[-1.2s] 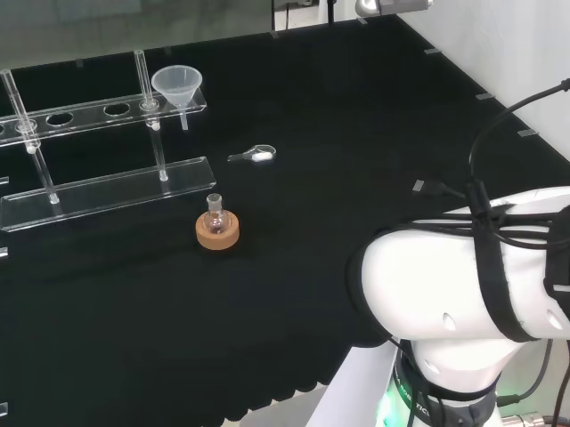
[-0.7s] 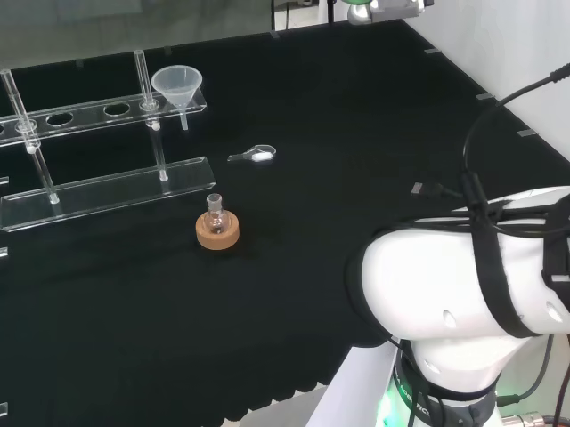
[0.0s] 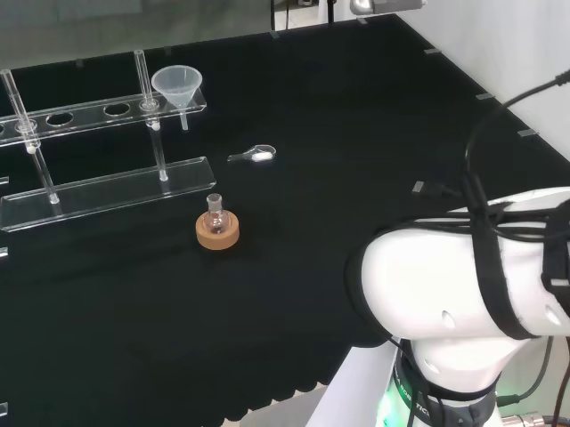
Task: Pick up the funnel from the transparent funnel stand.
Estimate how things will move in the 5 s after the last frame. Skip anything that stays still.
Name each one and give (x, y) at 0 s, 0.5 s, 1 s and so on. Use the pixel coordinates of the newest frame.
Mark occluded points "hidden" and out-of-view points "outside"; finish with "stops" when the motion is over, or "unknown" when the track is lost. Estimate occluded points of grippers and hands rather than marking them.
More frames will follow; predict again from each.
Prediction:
robot's hand: outside outside outside outside (184, 9) (160, 49) (155, 74) (158, 80) (161, 87) (164, 89) (176, 92)

